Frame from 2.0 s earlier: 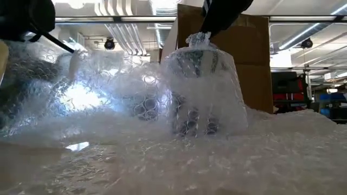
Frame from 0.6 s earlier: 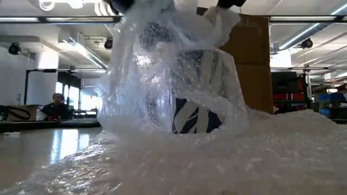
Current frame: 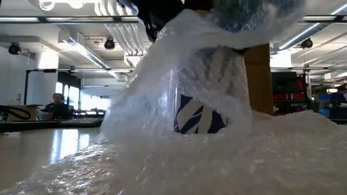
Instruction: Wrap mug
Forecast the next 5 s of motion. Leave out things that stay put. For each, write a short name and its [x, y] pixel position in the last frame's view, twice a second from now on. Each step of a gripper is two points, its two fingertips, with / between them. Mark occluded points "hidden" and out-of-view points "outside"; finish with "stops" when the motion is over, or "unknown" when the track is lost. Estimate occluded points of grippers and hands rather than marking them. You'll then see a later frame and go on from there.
bubble wrap sheet: [187, 73] [193, 68] [202, 65] [201, 72] [203, 76] [203, 83] [205, 87] [207, 90] stops
left gripper: [239, 34]/[244, 30] [229, 39]/[235, 36] [216, 54]/[221, 51] [198, 61]/[203, 57] [193, 55]/[198, 51] [186, 36]/[191, 30] [201, 43]/[206, 38] [205, 60]/[210, 56] [200, 56]/[204, 52] [187, 46]/[192, 40] [195, 55]/[200, 50]
right gripper: [225, 58]/[232, 61] [223, 58]/[230, 61] [223, 58]/[230, 61] [221, 51]/[228, 53] [216, 43]/[223, 45] [214, 65]/[221, 67] [219, 62]/[226, 65] [218, 45]/[224, 48] [218, 69]/[225, 72] [214, 66]/[221, 68] [207, 42]/[214, 44]

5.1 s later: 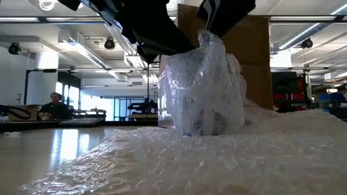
blue and white patterned mug: [205, 93] [207, 93] [207, 93] [207, 93] [207, 93] [207, 93] [208, 92] [209, 92] [208, 92] [209, 92] [209, 85]
bubble wrap sheet: [205, 89] [208, 91] [208, 91] [207, 89] [207, 90] [207, 90] [208, 90] [209, 90] [208, 90] [209, 90] [209, 83]
left gripper: [196, 57]/[201, 53] [194, 62]/[199, 58] [195, 56]/[200, 51] [192, 61]/[197, 56] [191, 61]/[196, 56] [187, 59]/[192, 53] [181, 44]/[185, 38] [174, 31]/[178, 24] [174, 49]/[178, 41] [154, 42]/[159, 36] [138, 35]/[143, 30]
right gripper: [206, 37]/[213, 40] [210, 73]/[217, 75] [211, 69]/[219, 72] [206, 48]/[214, 50] [207, 77]/[215, 79] [205, 57]/[213, 59] [207, 58]/[215, 61] [213, 75]/[221, 77] [215, 65]/[222, 67] [214, 73]/[222, 78] [213, 80]/[221, 86]

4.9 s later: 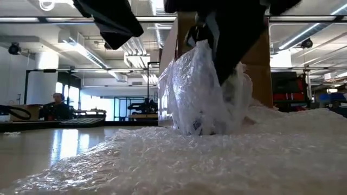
blue and white patterned mug: [209, 92] [209, 57] [209, 22] [209, 1] hidden hidden hidden hidden hidden hidden hidden
bubble wrap sheet: [209, 90] [209, 56] [209, 22] [209, 2] hidden hidden hidden hidden hidden hidden hidden
bubble wrap sheet: [220, 154] [224, 152] [228, 149] [230, 147] [230, 147] [230, 147] [230, 147] [230, 147] [230, 147] [243, 135] [231, 115]
left gripper: [139, 37]/[143, 31] [136, 29]/[140, 24] [133, 21]/[137, 16] [131, 16]/[135, 12] [131, 17]/[134, 14] [130, 19]/[134, 15] [135, 34]/[139, 30] [137, 98]/[143, 93] [136, 137]/[145, 134] [132, 142]/[143, 140] [110, 144]/[121, 142]
right gripper: [213, 80]/[221, 86] outside outside outside [194, 46]/[202, 49] [192, 34]/[204, 37] outside [224, 2]/[230, 5] [200, 62]/[207, 69] [217, 125]/[228, 131] [285, 100]/[295, 103]

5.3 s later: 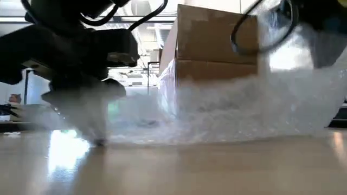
bubble wrap sheet: [217, 104] [213, 114] [210, 125] [210, 126] [212, 122] [214, 120] [214, 120] [214, 122] [214, 128] [214, 127] [217, 119]
left gripper: [94, 145]/[105, 144] [121, 144]/[131, 140] [147, 143]/[157, 137] [139, 143]/[151, 137] [114, 142]/[128, 139] [112, 141]/[126, 139] [128, 133]/[135, 129] [142, 116]/[148, 113] [143, 116]/[149, 112] [97, 142]/[108, 140] [81, 112]/[88, 109]
right gripper: [320, 81]/[329, 82] [275, 96]/[284, 99] [230, 111]/[239, 115] [261, 100]/[273, 106] [318, 69]/[333, 74] [286, 26]/[290, 29] [266, 20]/[271, 22] [250, 54]/[256, 57] [216, 127]/[223, 130] [323, 85]/[333, 87] [332, 16]/[340, 19]

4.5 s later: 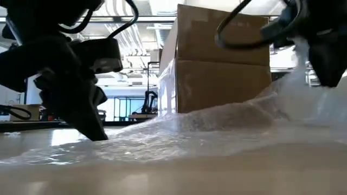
bubble wrap sheet: [214, 127] [217, 119] [215, 125] [203, 123] [197, 121] [200, 119] [203, 115] [203, 115] [203, 115] [203, 116] [208, 112]
left gripper: [97, 142]/[108, 140] [81, 112]/[88, 109] [141, 124]/[147, 120] [125, 139]/[139, 137] [109, 140]/[125, 138] outside outside outside outside outside outside
right gripper: [323, 85]/[333, 87] [332, 16]/[340, 19] [241, 96]/[248, 99] [276, 115]/[283, 117] [318, 95]/[325, 96] [314, 79]/[319, 80] [294, 64]/[299, 66] [294, 64]/[299, 67] [294, 66]/[300, 68] [295, 70]/[300, 72] [290, 49]/[296, 51]

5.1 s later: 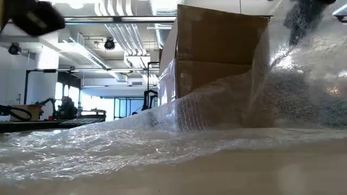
bubble wrap sheet: [209, 111] [203, 115] [198, 119] [187, 125] [189, 113] [183, 138] [178, 151] [177, 150] [176, 150] [176, 150] [185, 135]
yellow mug: hidden hidden [19, 73] [91, 58] [78, 77] [131, 58] [172, 58] [188, 78] [199, 91] stops
left gripper: outside outside [8, 46]/[16, 38] [80, 38]/[88, 31] [71, 57]/[80, 52] [119, 44]/[127, 38] [159, 42]/[166, 36] [179, 52]/[189, 48] [183, 42]/[192, 39] [153, 40]/[158, 37] [131, 79]/[137, 75]
right gripper: [289, 43]/[296, 46] [285, 42]/[290, 44] [280, 41]/[285, 42] [214, 74]/[221, 77] [232, 64]/[238, 68] [241, 50]/[246, 54] [264, 40]/[271, 43] [300, 33]/[311, 35] [322, 29]/[335, 31] outside outside

